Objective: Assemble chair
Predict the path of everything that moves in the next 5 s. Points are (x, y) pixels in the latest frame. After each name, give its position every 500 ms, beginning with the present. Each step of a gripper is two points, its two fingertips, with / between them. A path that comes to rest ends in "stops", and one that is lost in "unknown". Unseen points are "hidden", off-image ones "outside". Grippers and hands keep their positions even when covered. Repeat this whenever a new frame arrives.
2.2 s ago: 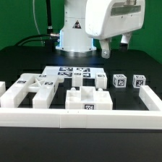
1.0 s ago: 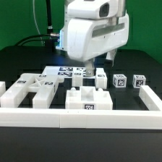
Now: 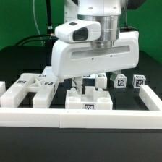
white chair seat: (89, 100) (89, 100) (89, 100) (89, 100) (88, 101) (96, 101) (110, 103) (122, 105) stops
gripper: (84, 92)/(108, 87) (85, 94)/(113, 91) (89, 102)/(117, 100) (98, 104)/(115, 102) (106, 103)/(108, 103) (108, 103)/(109, 103) (134, 105)/(136, 105) (142, 107)/(143, 107) (125, 103)/(145, 101) (108, 80)/(137, 78) (95, 75)/(122, 74)

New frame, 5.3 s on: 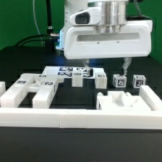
white chair leg: (101, 80) (101, 80) (101, 80) (101, 80) (101, 80) hidden hidden (100, 66) (99, 68) (98, 71) (98, 67)
gripper: (92, 76)/(118, 75) (91, 75)/(116, 73) (90, 75)/(114, 74) (86, 80)/(109, 79) (87, 81)/(110, 80) (92, 83)/(106, 82) (94, 82)/(104, 82) (94, 68)/(105, 67) (94, 79)/(104, 77) (93, 70)/(105, 68) (92, 57)/(105, 55)

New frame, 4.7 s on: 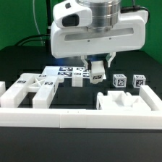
white chair leg: (97, 72) (99, 65) (110, 67) (120, 68) (127, 73) (135, 78) (141, 82) (144, 84) stops
gripper: (91, 69)/(103, 67) (92, 55)/(105, 54) (101, 54)/(114, 54) (114, 54)/(127, 53) (128, 54)/(142, 54) (133, 60)/(147, 60) (133, 68)/(147, 68) (137, 69)/(150, 69) (138, 69)/(151, 69) (139, 69)/(151, 68) (136, 68)/(148, 68)

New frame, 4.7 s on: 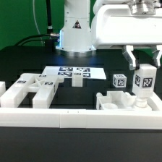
white chair leg: (144, 84) (145, 84) (145, 84) (144, 86) (143, 89) stops
gripper: (138, 69)/(151, 68) (135, 68)/(147, 68) (137, 68)/(150, 68) (137, 71)/(150, 71) (137, 73)/(150, 73) (129, 73)/(156, 72) (122, 63)/(151, 63) (121, 67)/(150, 67) (126, 73)/(155, 70) (129, 78)/(157, 75) (138, 77)/(150, 76)

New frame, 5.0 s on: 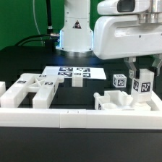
white chair seat: (120, 105) (125, 104) (130, 104) (130, 104) (131, 105) stops
white chair leg: (143, 89) (145, 88) (148, 89) (149, 89) (150, 90) stops
gripper: (138, 77)/(150, 76) (138, 77)/(153, 76) (142, 77)/(156, 77) (143, 77)/(155, 78) (145, 77)/(157, 79) (139, 76)/outside (136, 77)/outside (139, 78)/outside (138, 80)/outside (143, 80)/(155, 79) (143, 80)/(157, 79)

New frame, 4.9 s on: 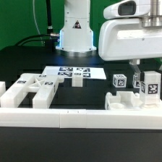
gripper: (143, 80)/(156, 79) (144, 80)/(159, 81) (145, 80)/(158, 81) (147, 80)/(154, 82) (145, 78)/(161, 82) (137, 79)/outside (133, 80)/outside (135, 82)/outside (143, 81)/(157, 80) (145, 80)/(159, 81) (148, 80)/(159, 82)

